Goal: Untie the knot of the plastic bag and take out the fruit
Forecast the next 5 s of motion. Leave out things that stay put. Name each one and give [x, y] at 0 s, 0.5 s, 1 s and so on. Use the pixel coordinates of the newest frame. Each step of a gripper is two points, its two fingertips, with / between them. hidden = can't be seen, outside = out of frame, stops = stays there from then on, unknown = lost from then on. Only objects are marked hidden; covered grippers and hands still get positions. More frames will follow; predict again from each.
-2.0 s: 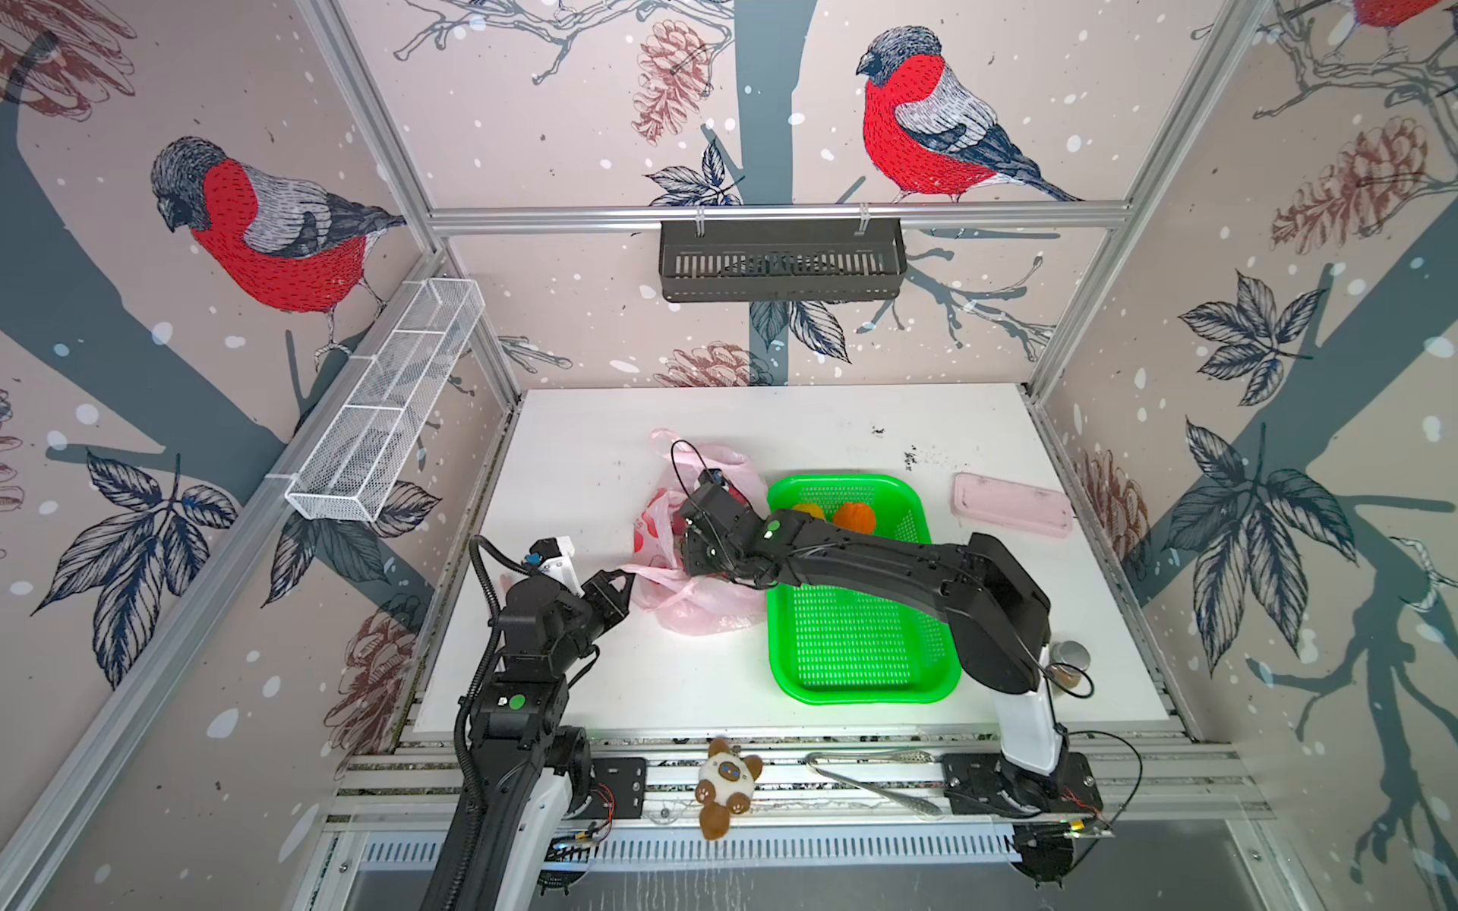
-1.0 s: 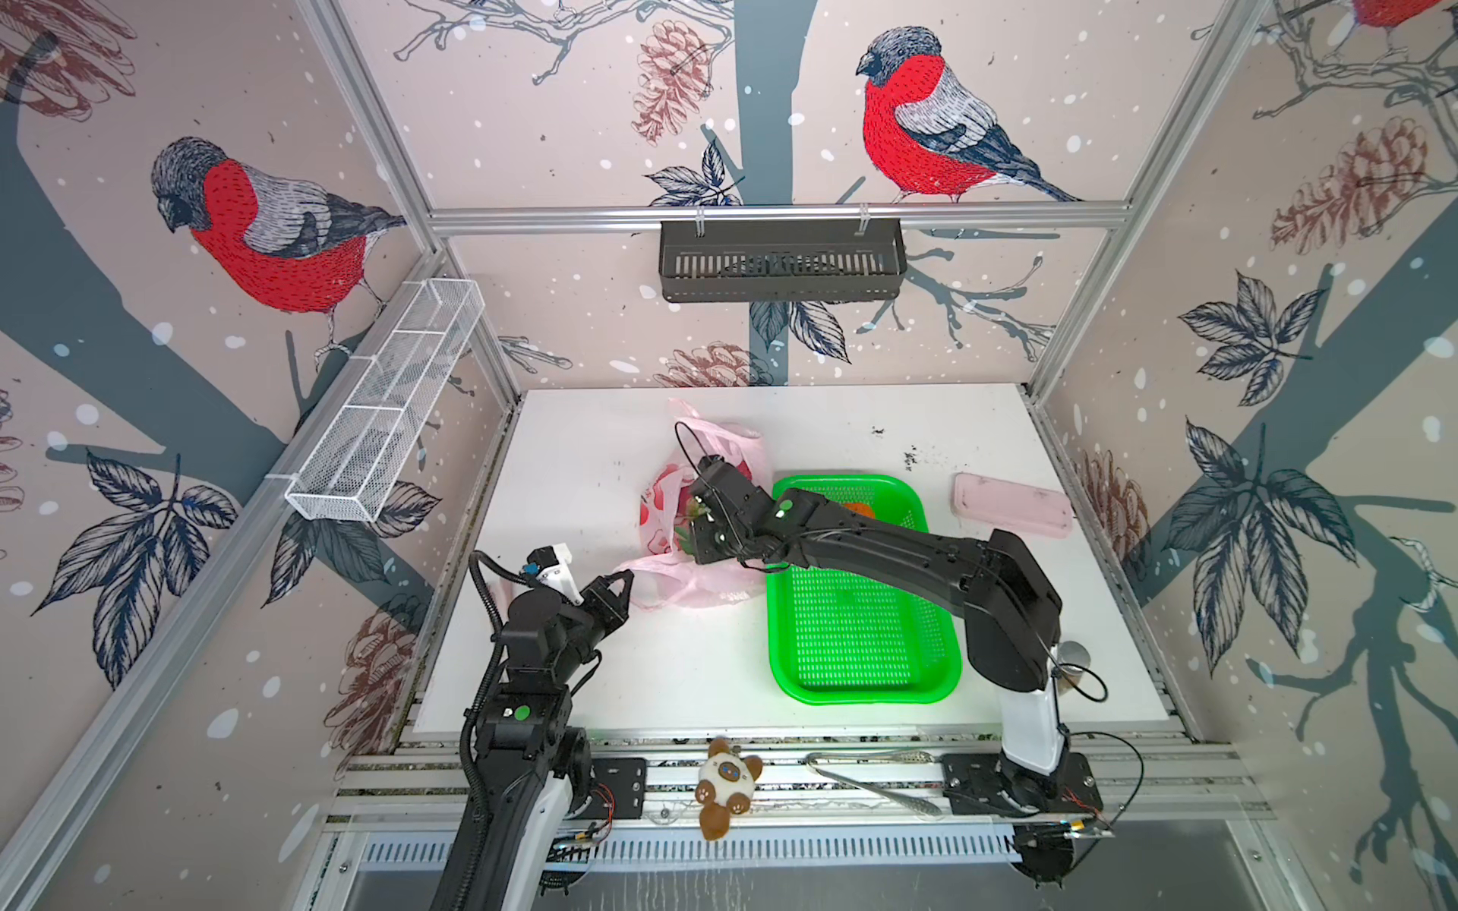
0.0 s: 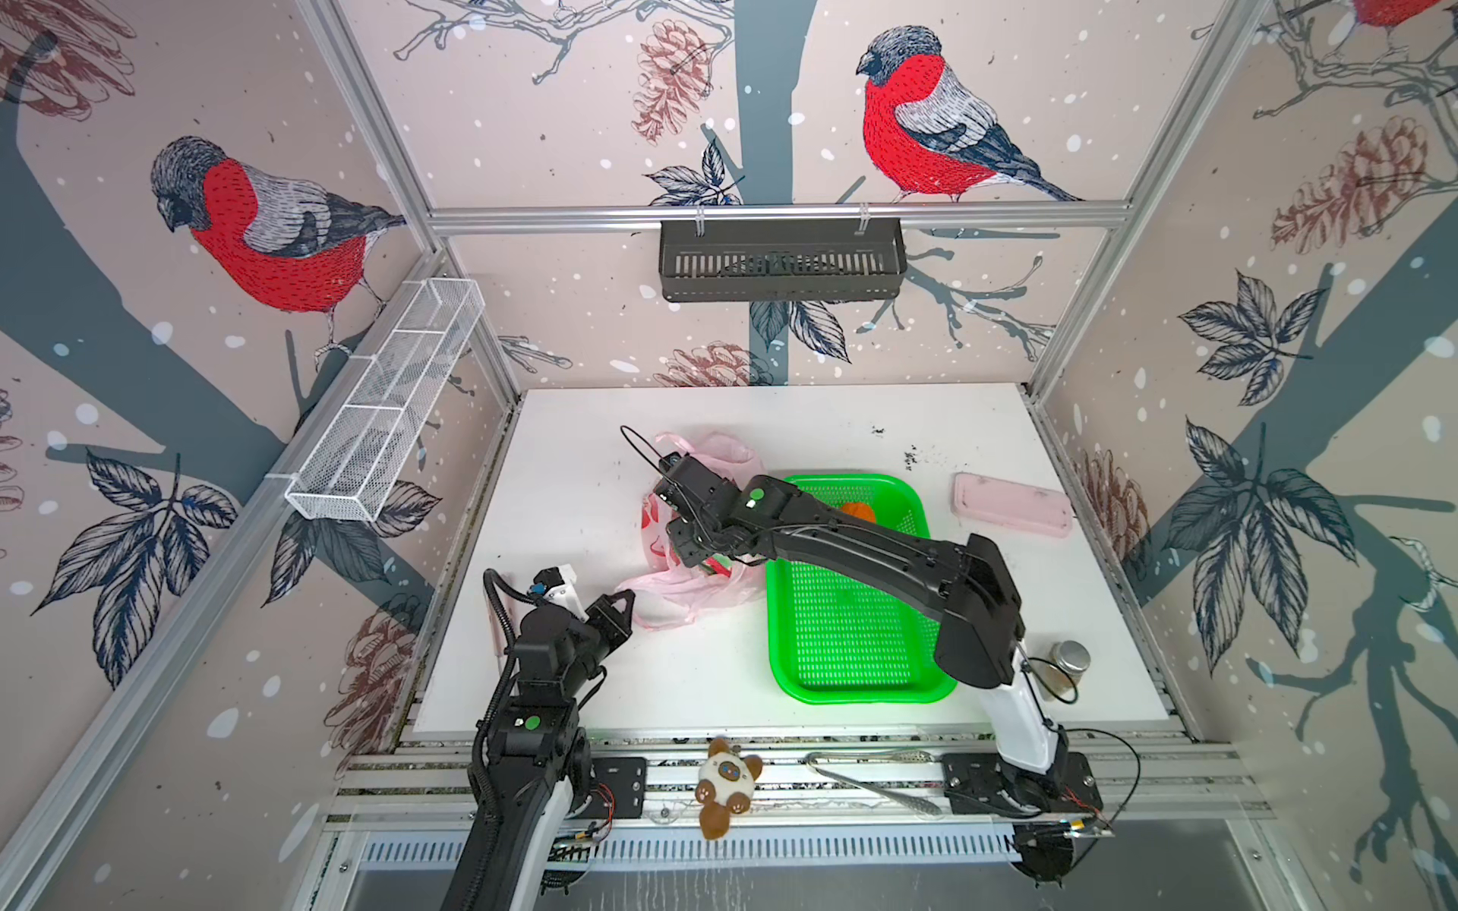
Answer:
red dragon fruit with green tips: [704, 537] [702, 537] [702, 535] [703, 529] [706, 523] [703, 512] [700, 498] [694, 496] [685, 496] [678, 483] [674, 464]
robot's left gripper: [632, 594]/[632, 593] [633, 591]/[633, 590] [636, 592]/[637, 591] [639, 593]/[640, 593] [639, 593]/[639, 592] [638, 589]/[638, 589] [636, 585]/[637, 584] [633, 576]/[633, 576] [623, 530]/[623, 530] [621, 536]/[622, 536] [621, 548]/[622, 547]
robot's right gripper: [678, 539]/[700, 526] [688, 543]/[721, 513] [711, 558]/[742, 520] [713, 564]/[742, 527] [712, 551]/[733, 526] [702, 537]/[726, 510] [695, 519]/[726, 498] [686, 505]/[720, 485] [683, 530]/[716, 506] [670, 492]/[708, 470] [662, 464]/[703, 447]

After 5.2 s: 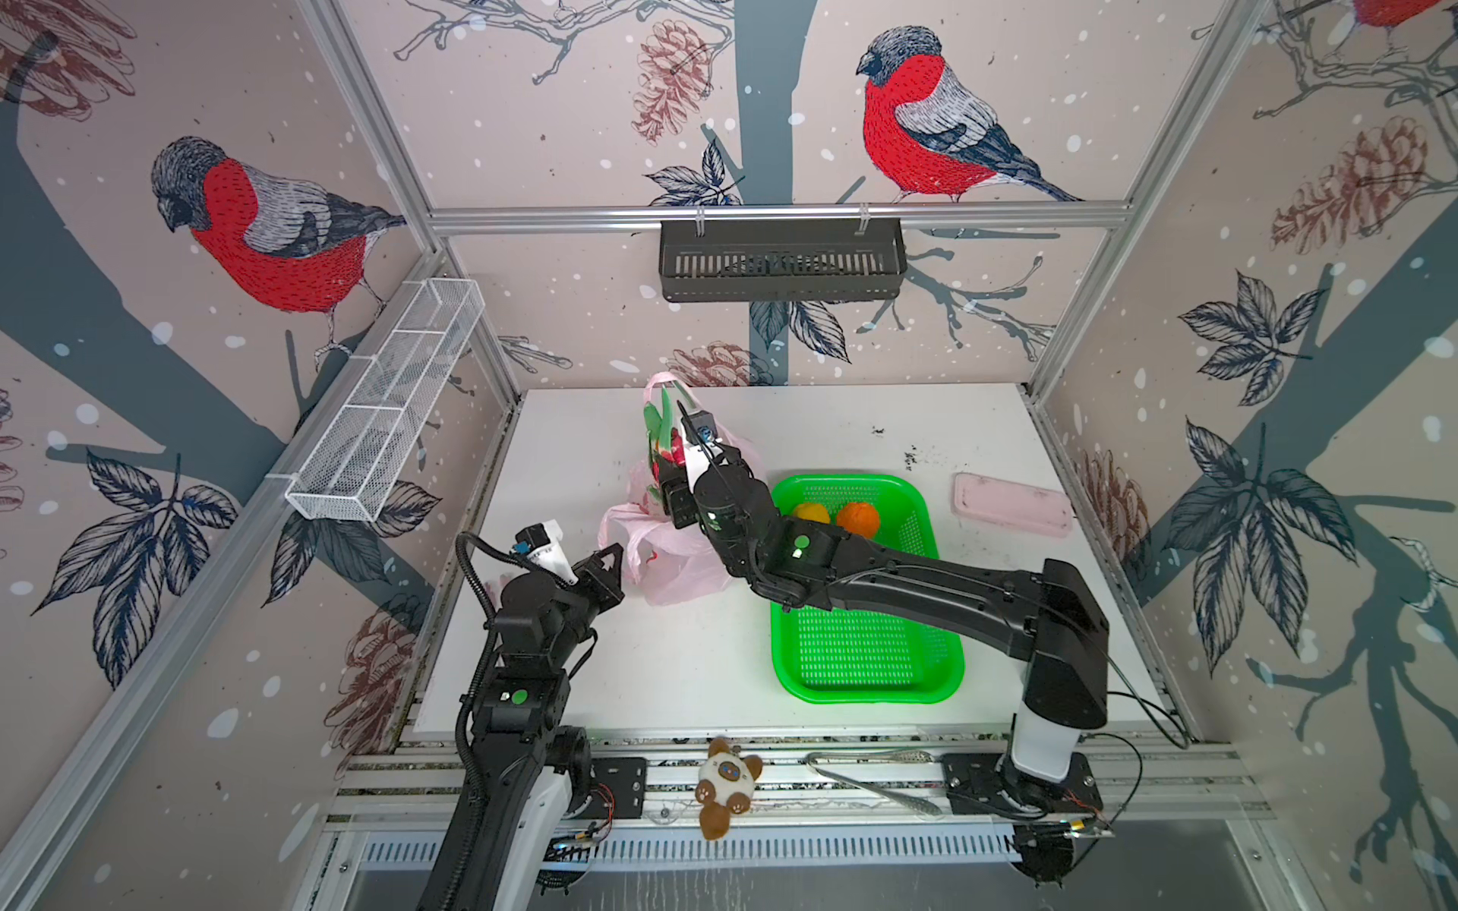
robot's left gripper: [619, 547]/[620, 547] [618, 547]/[619, 547] [621, 539]/[621, 538] [623, 540]/[624, 539] [628, 550]/[629, 549] [621, 550]/[622, 550] [613, 538]/[621, 533] [604, 548]/[626, 538] [554, 537]/[587, 522] [586, 466]/[620, 463] [612, 477]/[644, 480]
robot's right gripper: [660, 457]/[701, 443] [655, 442]/[699, 433] [640, 446]/[683, 441] [633, 451]/[673, 448] [635, 429]/[675, 425] [659, 433]/[700, 426] [669, 440]/[708, 433] [668, 434]/[706, 427] [674, 428]/[710, 422] [655, 438]/[688, 422] [645, 448]/[673, 427]

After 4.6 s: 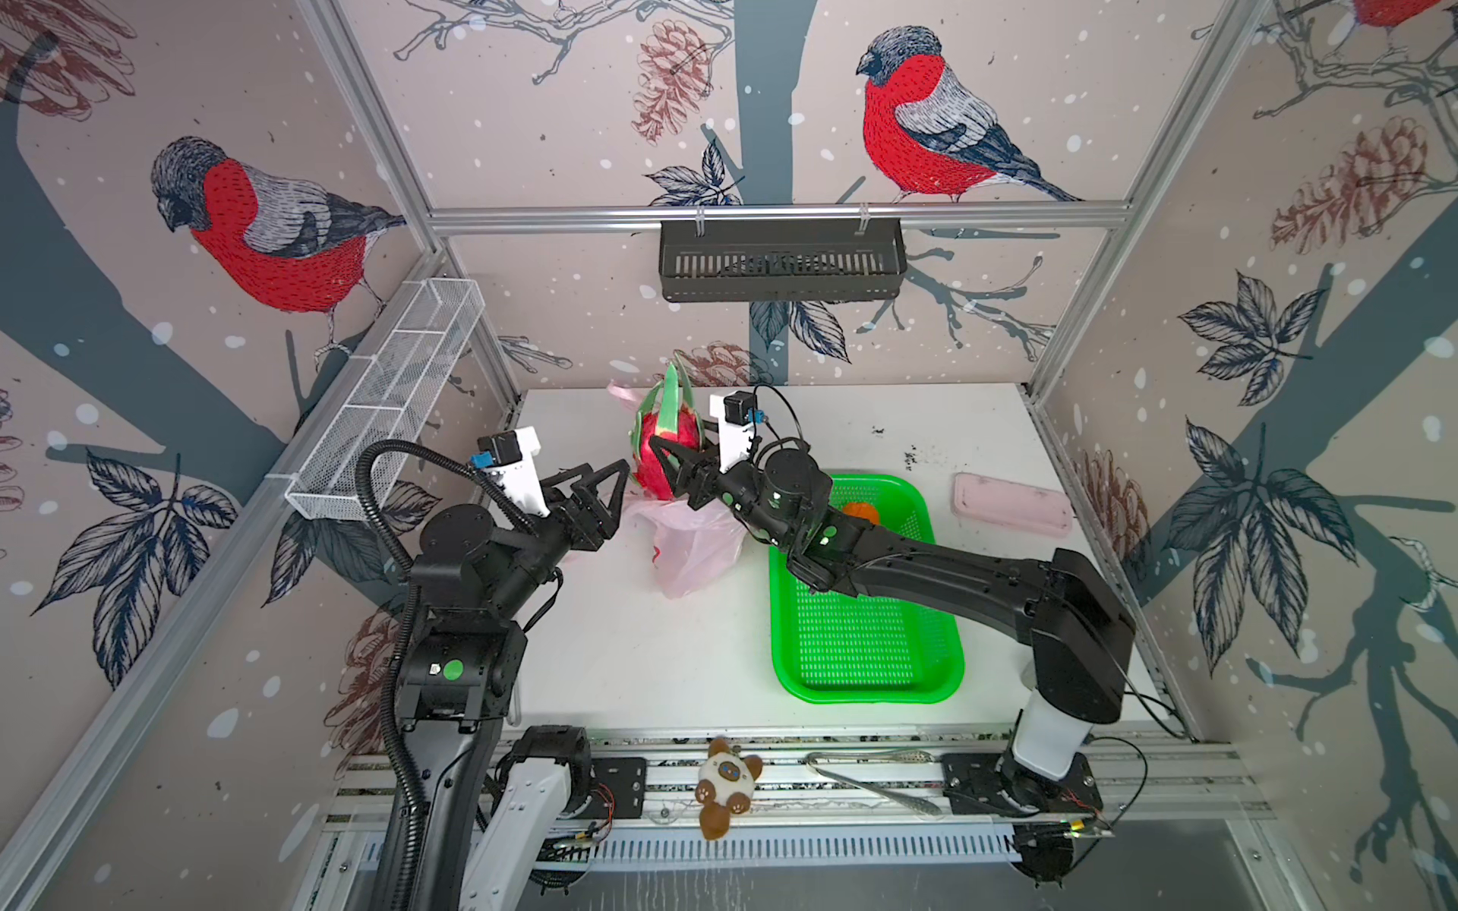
pink plastic bag: [690, 510] [681, 526] [676, 534] [674, 536] [672, 537] [669, 537] [667, 538] [667, 540] [677, 540] stops
red dragon fruit with green tips: [665, 440] [656, 452] [650, 459] [648, 462] [645, 464] [639, 462] [632, 462] [624, 464] [620, 475] [608, 451] [617, 455]
robot's left gripper: [592, 466]/[626, 464] [612, 474]/[644, 478] [618, 465]/[639, 467] [618, 449]/[638, 451] [614, 439]/[625, 439] [614, 432]/[615, 432] [604, 432]/[606, 432] stops
robot's right gripper: [653, 439]/[685, 422] [645, 450]/[672, 429] [642, 465]/[666, 440] [637, 465]/[661, 437] [629, 466]/[654, 438] [624, 467]/[650, 439] [617, 468]/[642, 439] [606, 475]/[636, 440] [592, 494]/[632, 447] [587, 475]/[608, 452] [594, 479]/[620, 449]

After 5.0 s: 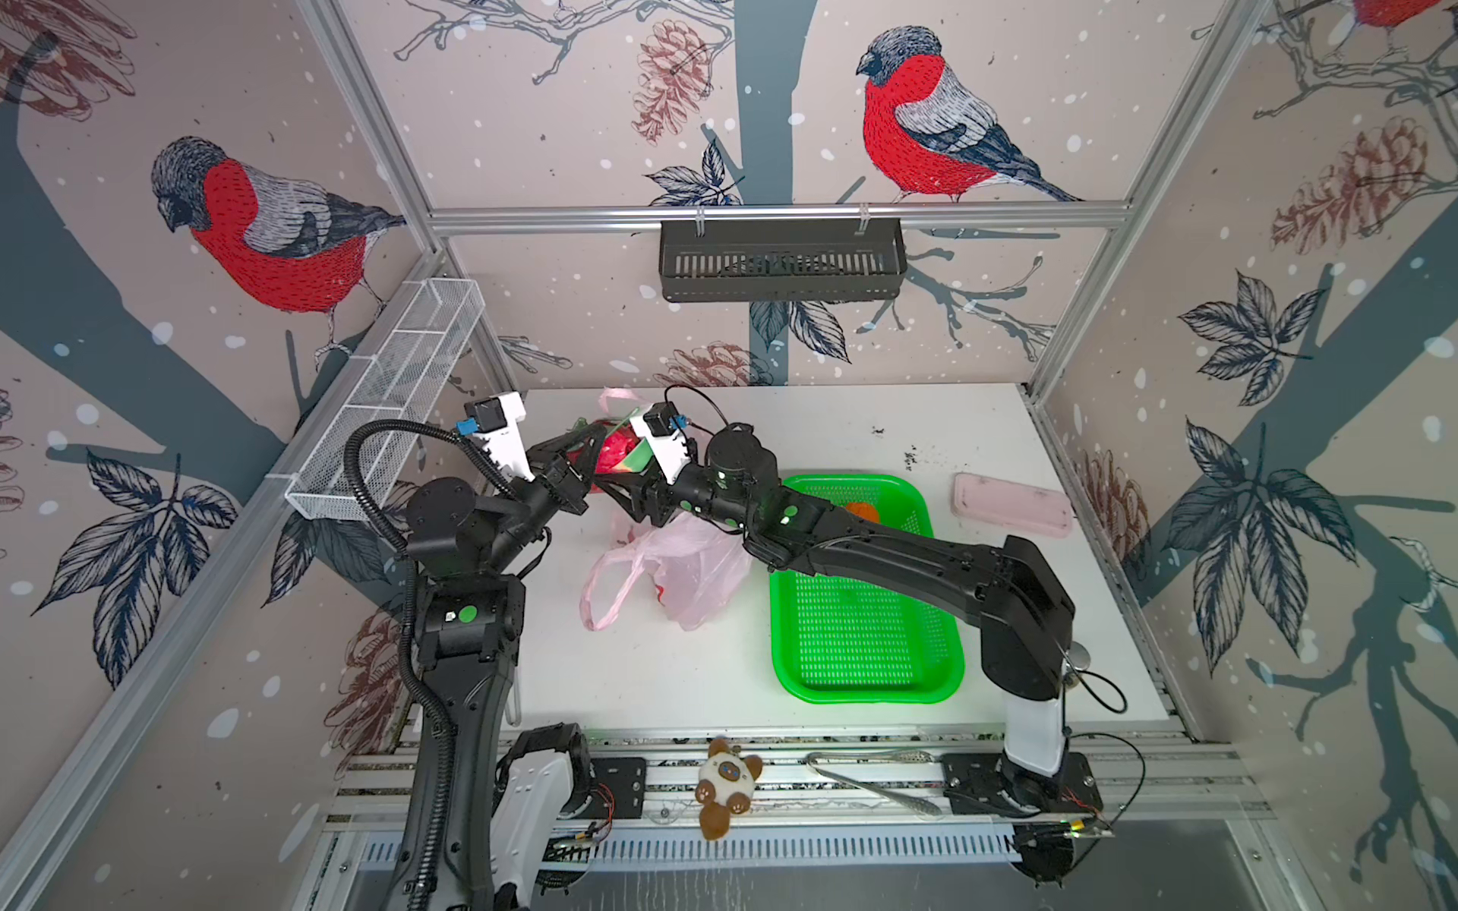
red dragon fruit with green tips: [617, 455] [622, 478] [637, 473] [683, 441] [759, 459] [825, 526] [854, 572] [840, 571] [825, 565] stops
robot's left gripper: [602, 427]/[604, 427] [602, 427]/[613, 429] [581, 419]/[604, 423] [579, 453]/[602, 452] [575, 463]/[599, 460] [578, 470]/[601, 467] [582, 477]/[605, 474] stops
robot's right gripper: [595, 479]/[621, 449] [605, 499]/[631, 467] [625, 498]/[652, 465] [662, 461]/[695, 428] [752, 479]/[790, 457] [833, 532]/[870, 531] [848, 566]/[880, 578] [833, 565]/[860, 582] [822, 557]/[847, 575] stops

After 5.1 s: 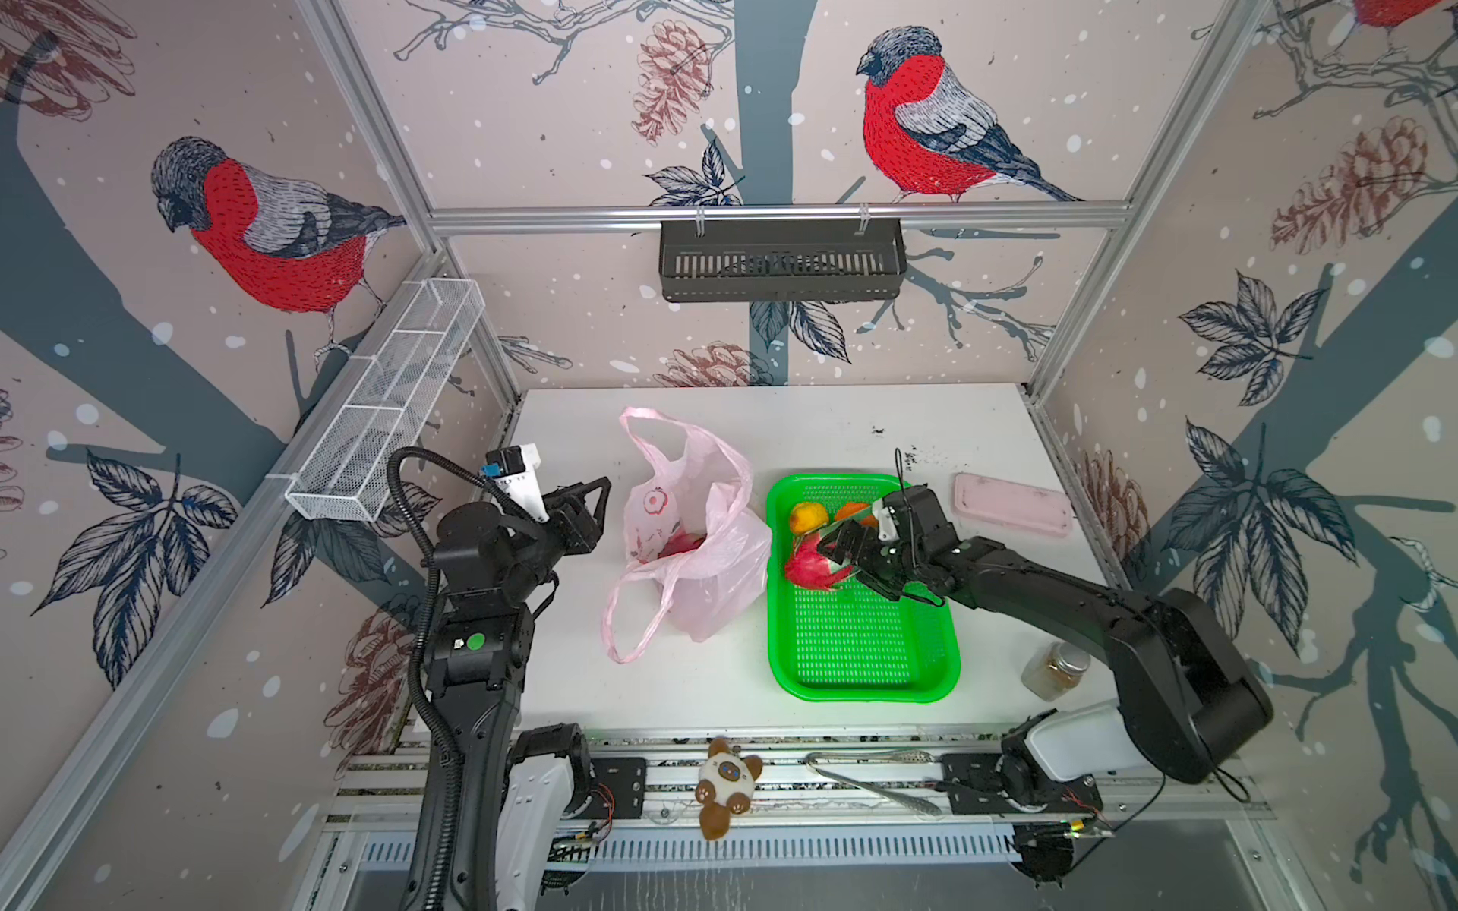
pink plastic bag: [693, 535] [693, 535] [692, 535] [691, 535] [693, 551] [695, 590] [698, 619] [701, 610] [697, 590] [690, 560] [688, 572]
robot's left gripper: [585, 484]/[607, 481] [587, 482]/[610, 478] [603, 483]/[623, 481] [628, 506]/[647, 504] [636, 546]/[654, 541] [639, 550]/[656, 545] [652, 552]/[674, 548] [628, 522]/[656, 520] [655, 535]/[661, 535] [597, 511]/[599, 510] [614, 539]/[616, 539]
robot's right gripper: [819, 548]/[856, 575] [831, 543]/[873, 567] [778, 501]/[829, 504] [686, 472]/[739, 458] [654, 520]/[701, 498] [689, 608]/[730, 586] [682, 586]/[724, 569] [691, 568]/[732, 554] [687, 564]/[727, 550] [670, 533]/[708, 519] [659, 600]/[691, 573]

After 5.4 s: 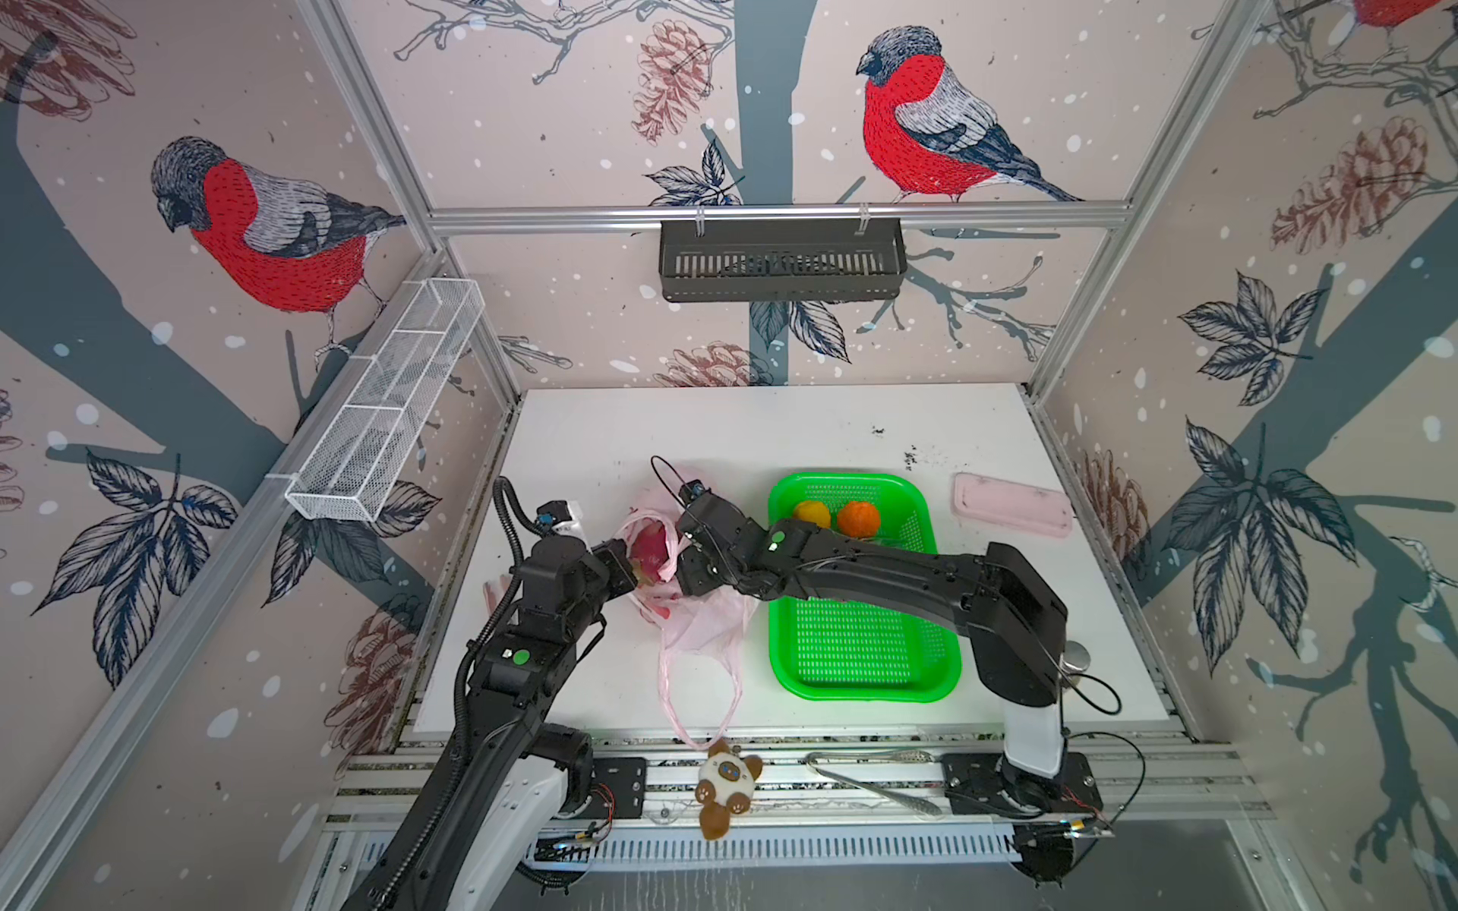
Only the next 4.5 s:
pink plastic bag: [688, 583] [689, 579] [690, 575] [690, 567] [688, 565] [684, 561] [680, 558] [677, 557] stops
dark pink dragon fruit: [654, 553] [656, 556] [658, 559] [658, 556] [656, 552] [657, 553] [661, 556] [672, 560] [697, 564] [738, 567]
robot's left gripper: [621, 543]/[622, 543] [631, 563]/[631, 562] [634, 569]/[635, 569] [639, 578]/[640, 577] [637, 576]/[638, 576] [630, 565]/[631, 565] [626, 559]/[628, 558] [623, 557]/[625, 556] [621, 554]/[622, 553] [613, 546]/[614, 545]
robot's right gripper: [673, 569]/[709, 552] [643, 554]/[683, 546] [635, 550]/[684, 543] [626, 548]/[672, 544] [638, 545]/[662, 542] [636, 543]/[667, 537] [645, 554]/[678, 546] [654, 560]/[686, 549] [680, 571]/[712, 557] [733, 580]/[765, 565]

